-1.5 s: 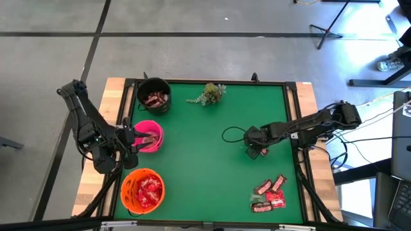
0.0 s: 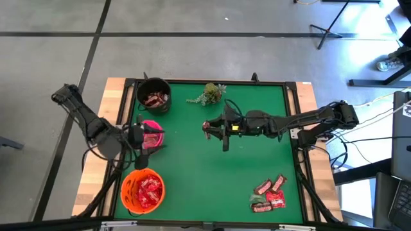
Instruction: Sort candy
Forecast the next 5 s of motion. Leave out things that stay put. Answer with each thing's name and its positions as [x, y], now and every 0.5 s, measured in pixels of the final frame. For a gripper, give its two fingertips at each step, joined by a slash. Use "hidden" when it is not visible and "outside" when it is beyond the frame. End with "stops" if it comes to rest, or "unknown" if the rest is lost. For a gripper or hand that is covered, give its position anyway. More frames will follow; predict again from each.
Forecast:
brown candy bar: [206, 130] [199, 130] [192, 131] [190, 135] [189, 134] [189, 134] [180, 121] [165, 101] [155, 89] [154, 96] [154, 98]
robot's left gripper: [164, 133]/[166, 146] [184, 128]/[182, 140] [190, 128]/[189, 139] [194, 136]/[191, 147] [194, 132]/[193, 142] [194, 134]/[193, 139] [188, 125]/[188, 130] [163, 92]/[166, 95] [155, 89]/[160, 93] [159, 89]/[163, 96] [157, 107]/[154, 119]
robot's right gripper: [203, 128]/[203, 124] [200, 130]/[200, 125] [189, 130]/[189, 126] [183, 136]/[183, 131] [183, 135]/[183, 131] [183, 138]/[183, 130] [185, 140]/[185, 126] [193, 134]/[194, 120] [196, 135]/[198, 122] [215, 150]/[216, 137] [247, 178]/[249, 165]

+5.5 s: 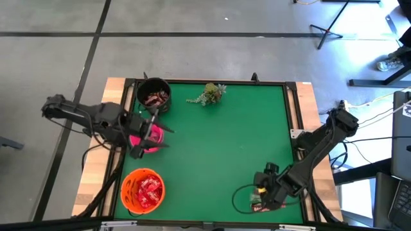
brown candy bar: hidden hidden hidden hidden [243, 175] [220, 161] [205, 151] [200, 147] [198, 143] [196, 141] [186, 126]
red candy packet: [275, 199] [275, 199] [275, 199] hidden hidden hidden [265, 187] stops
robot's left gripper: [173, 133]/[168, 145] [175, 141]/[171, 154] [176, 141]/[172, 153] [176, 139]/[172, 152] [177, 139]/[173, 151] [182, 140]/[180, 151] [195, 145]/[193, 157] [197, 142]/[196, 154] [199, 137]/[198, 149] [199, 139]/[199, 145] [192, 126]/[192, 129]
robot's right gripper: [259, 193]/[261, 181] [265, 195]/[267, 183] [265, 190]/[265, 178] [263, 187]/[263, 178] [249, 175]/[250, 172] [225, 158]/[226, 154] [206, 153]/[207, 149] [201, 148]/[201, 144] [197, 145]/[198, 140] [197, 145]/[198, 141] [199, 150]/[202, 136]

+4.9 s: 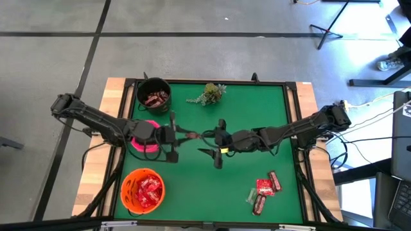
brown candy bar: [193, 135] [156, 89] [152, 94] [152, 100] stops
brown candy bar: [275, 181] [275, 181] [275, 181] [275, 181] [275, 181] hidden hidden hidden [247, 163] [214, 151] [204, 147]
robot's left gripper: [196, 134]/[196, 136] [158, 86]/[160, 88] [150, 81]/[153, 85] [160, 88]/[163, 96] [170, 115]/[167, 126] [168, 137]/[164, 149] [169, 150]/[164, 163] [175, 156]/[170, 168] [189, 158]/[186, 170] [197, 147]/[195, 158] [199, 140]/[198, 152]
robot's right gripper: [198, 150]/[200, 137] [203, 148]/[206, 135] [206, 150]/[208, 137] [220, 161]/[221, 148] [259, 179]/[266, 170] [265, 184]/[275, 179] [270, 180]/[279, 176] [272, 179]/[274, 177] [248, 166]/[250, 164] [214, 156]/[215, 152] [202, 152]/[203, 147]

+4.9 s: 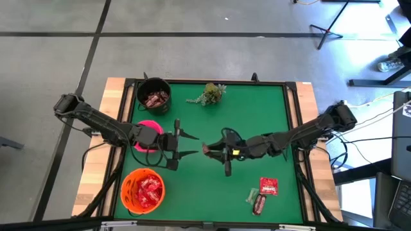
brown candy bar: [205, 149] [198, 142] [196, 140] [196, 140] [188, 132] [167, 110] [155, 96] stops
robot's left gripper: [199, 140]/[198, 152] [199, 141]/[198, 152] [201, 138]/[201, 148] [201, 143]/[201, 145] [190, 130]/[190, 131] [155, 93]/[157, 95] [146, 87]/[152, 94] [170, 118]/[168, 127] [177, 139]/[173, 148] [181, 140]/[178, 149] [181, 140]/[178, 149]
robot's right gripper: [204, 153]/[205, 149] [196, 145]/[197, 140] [194, 143]/[194, 139] [194, 148]/[194, 140] [203, 151]/[202, 134] [204, 150]/[204, 133] [204, 151]/[204, 135] [230, 178]/[233, 165] [249, 199]/[253, 186] [262, 197]/[267, 184] [266, 191]/[274, 179]

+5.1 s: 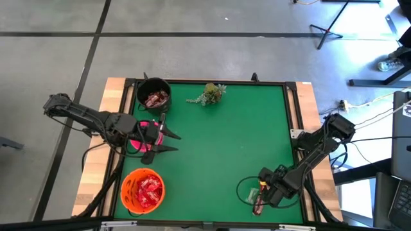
red candy packet: [268, 186] [268, 185] [254, 165] [219, 147] [209, 145] [198, 144] [188, 142] [155, 169] [139, 185] [144, 188] [146, 189]
robot's left gripper: [181, 140]/[178, 149] [180, 141]/[177, 151] [184, 138]/[182, 148] [197, 137]/[196, 147] [198, 132]/[198, 142] [196, 131]/[197, 139] [193, 139]/[193, 139] [160, 160]/[160, 160] [143, 191]/[142, 192] [153, 181]/[151, 185] [160, 170]/[158, 175]
robot's right gripper: [266, 191]/[274, 180] [270, 185]/[274, 179] [253, 169]/[255, 166] [217, 151]/[217, 148] [200, 141]/[200, 137] [188, 144]/[188, 141] [187, 148]/[188, 144] [192, 158]/[192, 146] [194, 161]/[194, 149] [197, 176]/[196, 163] [235, 186]/[237, 175]

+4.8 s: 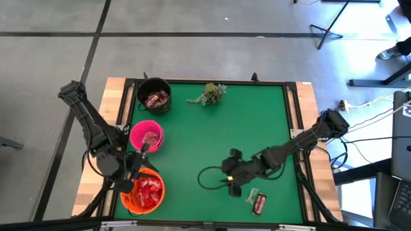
brown candy bar: [259, 205] [259, 205] [259, 205] [258, 203] [259, 201] [247, 197] [222, 173] [201, 153] [199, 148] [197, 143] [198, 141]
robot's left gripper: [158, 174]/[156, 178] [162, 164]/[161, 169] [164, 161]/[163, 166] [165, 162]/[164, 166] [165, 159]/[165, 163] [165, 157]/[165, 161] [171, 159]/[171, 164] [190, 148]/[189, 159] [195, 139]/[196, 148] [199, 140]/[200, 148] [200, 142]/[200, 143]
robot's right gripper: [219, 181]/[220, 170] [249, 197]/[253, 186] [258, 197]/[264, 190] [261, 196]/[266, 190] [264, 193]/[264, 193] [253, 190]/[253, 190] [232, 168]/[232, 168] [205, 145]/[205, 145] [202, 141]/[202, 141] [199, 141]/[199, 141] [199, 149]/[199, 147]

